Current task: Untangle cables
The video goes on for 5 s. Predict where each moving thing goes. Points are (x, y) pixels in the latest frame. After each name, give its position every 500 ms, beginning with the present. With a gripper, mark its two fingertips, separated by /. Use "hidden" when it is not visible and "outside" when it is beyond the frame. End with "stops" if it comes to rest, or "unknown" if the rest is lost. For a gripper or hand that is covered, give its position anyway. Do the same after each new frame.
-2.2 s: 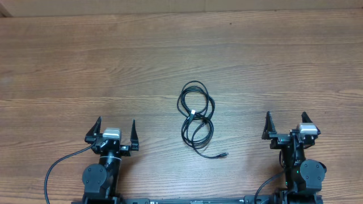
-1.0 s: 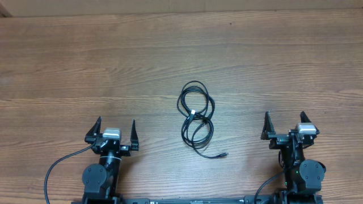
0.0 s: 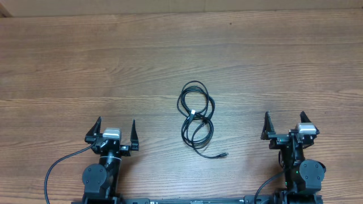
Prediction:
robot's right gripper: (268, 114)/(300, 113) (268, 114)/(300, 113) (268, 114)/(300, 113) (268, 114)/(300, 113) (268, 114)/(300, 113) (268, 114)/(300, 113) (268, 114)/(300, 113) (266, 112)/(300, 106) (300, 63)/(345, 51) (238, 35)/(258, 43) (191, 68)/(215, 62)

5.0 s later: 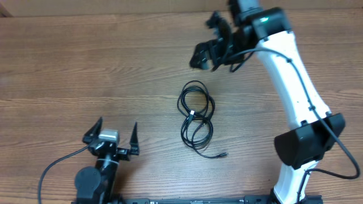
long black cable: (196, 111) (196, 111) (196, 111) (196, 111) (195, 109) (200, 92) (214, 73) (226, 79) (229, 76) (255, 82) (282, 88)
black cable with USB-A plug: (196, 118) (196, 118) (196, 118) (196, 118) (195, 119) (200, 108) (209, 100) (214, 120) stops
thin black cable: (199, 124) (199, 124) (199, 124) (199, 124) (199, 124) (203, 111) (212, 100) (218, 115) (218, 115) (225, 117) (232, 118)
robot's left gripper: (101, 119)/(134, 123) (79, 103)/(119, 107) (65, 102)/(105, 101) (65, 103)/(105, 102) (78, 92)/(116, 95) (111, 90)/(141, 94) (168, 94)/(184, 104) (210, 108)/(216, 126) (197, 103)/(210, 118) (181, 104)/(199, 116) (181, 104)/(199, 115)
robot's right gripper: (191, 68)/(215, 62) (187, 78)/(211, 70) (174, 86)/(197, 89) (174, 97)/(186, 100) (184, 97)/(184, 97) (203, 47)/(203, 47) (220, 33)/(220, 33) (221, 34)/(221, 34) (240, 24)/(240, 24) outside outside

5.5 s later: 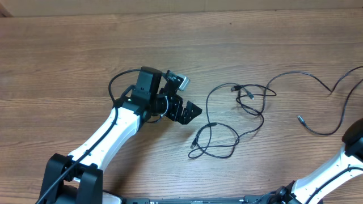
black cable with USB-A plug: (218, 121) (218, 121) (218, 121) (218, 121) (216, 120) (212, 119) (208, 118) (205, 117) stops
thin black cable: (238, 120) (238, 120) (238, 120) (238, 120) (246, 99) (256, 72) (292, 80) (332, 102) (346, 111) (345, 122) (342, 125)
robot's left gripper: (182, 100)/(200, 111) (182, 100)/(201, 110) (175, 94)/(194, 104) (174, 95)/(194, 105) (171, 93)/(192, 104) (171, 93)/(191, 103) (171, 93)/(191, 103) (171, 93)/(191, 103) (171, 93)/(191, 103) (172, 90)/(192, 100) (172, 89)/(192, 100)
robot's right gripper: outside (347, 27)/outside (342, 103)/outside (256, 87)/(267, 108) (249, 88)/(249, 88) (266, 20)/(266, 20) outside outside outside outside outside

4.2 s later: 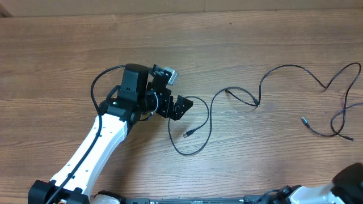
long black cable: (308, 93) (308, 93) (308, 93) (308, 93) (308, 93) (307, 87) (311, 58) (310, 50) (305, 51) stops
thin black cable: (347, 120) (343, 124) (343, 125) (344, 126) (344, 126) (344, 126) (344, 126) hidden (344, 126) hidden hidden
robot's left gripper: (171, 93)/(191, 103) (172, 89)/(192, 100) (171, 89)/(192, 99) (171, 88)/(192, 98) (171, 87)/(192, 98) (170, 87)/(191, 97) (169, 85)/(191, 96) (169, 84)/(191, 93) (169, 84)/(191, 93) (169, 84)/(191, 93) (169, 88)/(190, 97)
robot's right gripper: outside outside outside outside (342, 81)/outside (349, 83)/(349, 83) outside outside (362, 14)/(362, 14) (320, 25)/(348, 38) (283, 31)/(312, 44)

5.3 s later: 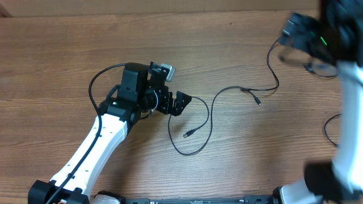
long black cable: (303, 51) (303, 51) (303, 51) (303, 51) (303, 51) (307, 48) (310, 45) (313, 46) (315, 50) stops
robot's left gripper: (168, 89)/(190, 98) (168, 89)/(190, 97) (168, 89)/(190, 97) (166, 87)/(188, 97) (166, 87)/(188, 96) (164, 86)/(187, 95) (163, 86)/(186, 95) (163, 87)/(186, 96) (163, 87)/(186, 96) (162, 91)/(185, 100) (110, 101)/(146, 111)
robot's right gripper: (292, 39)/(329, 54) (282, 88)/(298, 113) (252, 95)/(263, 116) (261, 84)/(270, 101) (264, 84)/(269, 94) (264, 84)/(266, 88) (293, 31)/(295, 33) (326, 55)/(330, 59) (303, 36)/(326, 51) (253, 52)/(279, 63) (220, 91)/(248, 99)

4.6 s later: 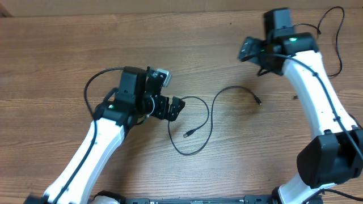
black cable with USB-A plug: (205, 117) (205, 117) (205, 117) (205, 117) (206, 117) (212, 119) (227, 123) (242, 124) (257, 126) (266, 127) (266, 129)
robot's left gripper: (160, 95)/(183, 103) (99, 109)/(137, 118) (95, 113)/(132, 121) (95, 113)/(133, 121) (95, 114)/(133, 122) (95, 115)/(133, 122) (95, 114)/(133, 121) (95, 113)/(133, 121) (99, 109)/(136, 116) (100, 105)/(137, 112) (100, 104)/(137, 111)
robot's right gripper: (242, 55)/(269, 65) (214, 102)/(243, 109) (197, 134)/(220, 151) (196, 142)/(212, 158) (199, 148)/(210, 161) (202, 153)/(202, 153) (257, 153)/(257, 153) (285, 149)/(285, 149) (317, 150)/(317, 150) (313, 140)/(318, 149) (305, 118)/(321, 140)

